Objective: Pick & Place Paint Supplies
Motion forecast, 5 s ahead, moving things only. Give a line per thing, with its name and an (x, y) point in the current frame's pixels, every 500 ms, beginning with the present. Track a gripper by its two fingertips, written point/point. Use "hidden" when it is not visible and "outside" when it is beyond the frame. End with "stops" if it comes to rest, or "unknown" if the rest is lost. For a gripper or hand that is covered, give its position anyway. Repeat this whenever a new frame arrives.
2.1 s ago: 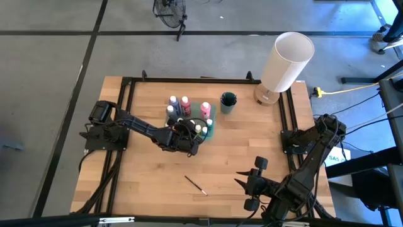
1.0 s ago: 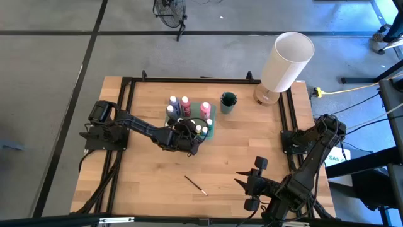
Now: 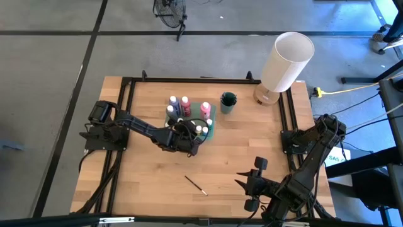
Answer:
robot's left gripper: (190, 122)/(195, 127) (189, 121)/(196, 128) (189, 121)/(196, 128) (189, 120)/(196, 126) (192, 120)/(199, 127) (192, 142)/(195, 151) (197, 177)/(194, 187) (198, 175)/(195, 184) (181, 176)/(177, 186) (166, 156)/(164, 167) (148, 149)/(145, 160)
robot's right gripper: (235, 179)/(237, 173) (235, 179)/(237, 173) (235, 179)/(237, 173) (235, 179)/(237, 173) (235, 179)/(237, 173) (236, 180)/(237, 174) (236, 181)/(237, 175) (236, 181)/(237, 175) (217, 193)/(217, 187) (201, 192)/(201, 186) (193, 196)/(193, 190)

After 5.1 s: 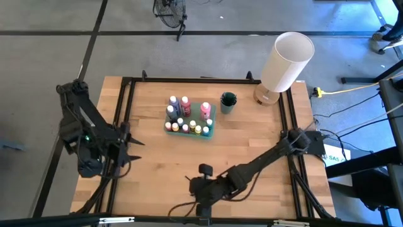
robot's left gripper: (145, 146)/(142, 157) (138, 142)/(135, 153) stops
robot's right gripper: (192, 197)/(192, 191) (205, 202)/(207, 197) (206, 202)/(208, 198) (205, 198)/(208, 194) (207, 195)/(210, 191) (204, 195)/(207, 191) (207, 197)/(210, 193) (206, 196)/(209, 192) (207, 192)/(209, 190) stops

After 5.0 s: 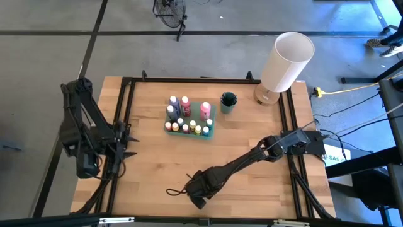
thin black paintbrush: (197, 183) (190, 183) (182, 183) (173, 183) (165, 183) (161, 175) (159, 164) (157, 157) (156, 157) stops
robot's left gripper: (139, 141)/(137, 152) (145, 147)/(143, 157) (150, 152)/(149, 160) (154, 161)/(153, 162) (156, 160)/(154, 161) (158, 158)/(155, 159) stops
robot's right gripper: (210, 192)/(210, 192) (203, 194)/(203, 194) (186, 195)/(186, 195) (181, 192)/(181, 192) (179, 195)/(179, 195) (174, 183)/(174, 183) (169, 168)/(169, 168) (168, 167)/(168, 167) (166, 168)/(166, 168) (165, 169)/(165, 169) (165, 172)/(165, 170)

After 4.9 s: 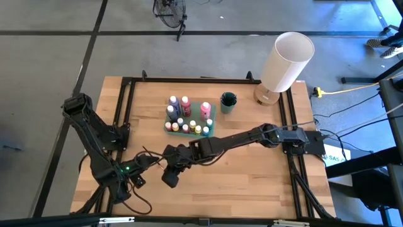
thin black paintbrush: (154, 158) (152, 156) (145, 152) (131, 161) (141, 166) (145, 170) (145, 169) (145, 168) (147, 169) (151, 169) (170, 167)
robot's left gripper: (159, 159)/(158, 159) (157, 157)/(157, 157) (151, 149)/(151, 150) (136, 168)/(135, 169) (149, 167)/(149, 168) (151, 174)/(150, 174) (152, 172)/(152, 173) (153, 171)/(152, 172) (153, 171)/(152, 172) (155, 168)/(154, 170) (162, 155)/(160, 163)
robot's right gripper: (165, 171)/(165, 170) (170, 187)/(173, 182) (177, 222)/(177, 215) outside/(158, 219) (155, 191)/(158, 183) (147, 187)/(151, 172) (144, 178)/(148, 164) (143, 175)/(146, 163) (144, 171)/(145, 168) (145, 170)/(145, 169) (168, 164)/(169, 164)

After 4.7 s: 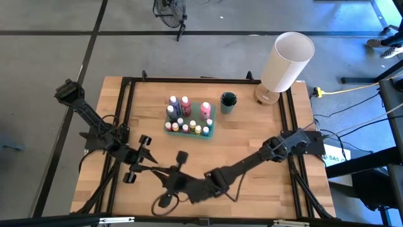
thin black paintbrush: (153, 170) (182, 166) (210, 162) (233, 148) (244, 120) (248, 100) (236, 95) (225, 90) (226, 93) (228, 96) (229, 98)
robot's left gripper: (157, 165)/(155, 170) (164, 149)/(164, 156) (166, 150)/(166, 157) (171, 136)/(172, 142) (175, 130)/(176, 137) (175, 125)/(176, 132) (175, 122)/(177, 129) (175, 128)/(176, 135) (171, 127)/(173, 133) stops
robot's right gripper: (151, 167)/(151, 167) (186, 167)/(187, 166) (207, 173)/(207, 172) (225, 149)/(226, 148) (244, 116)/(245, 116) (248, 94)/(249, 94) (236, 83)/(237, 83) (219, 87)/(220, 86) (225, 87)/(226, 87) (224, 90)/(227, 88) (223, 91)/(230, 87)

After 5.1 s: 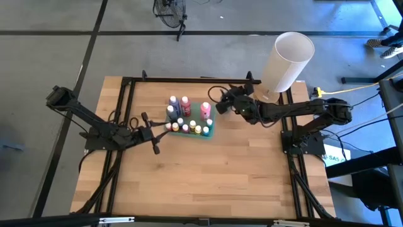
robot's left gripper: (170, 124)/(172, 130) (171, 118)/(171, 119) (167, 101)/(167, 101) (158, 105)/(158, 105) (155, 106)/(155, 106) (151, 108)/(151, 108) (152, 110)/(152, 110) (155, 114)/(155, 114) (157, 119)/(157, 119) (160, 132)/(160, 132) (160, 128)/(160, 128)
robot's right gripper: (221, 90)/(229, 85) (225, 94)/(228, 90) (260, 94)/(260, 94) (272, 118)/(272, 118) (261, 135)/(261, 135) (257, 142)/(257, 142) (256, 146)/(256, 146) stops

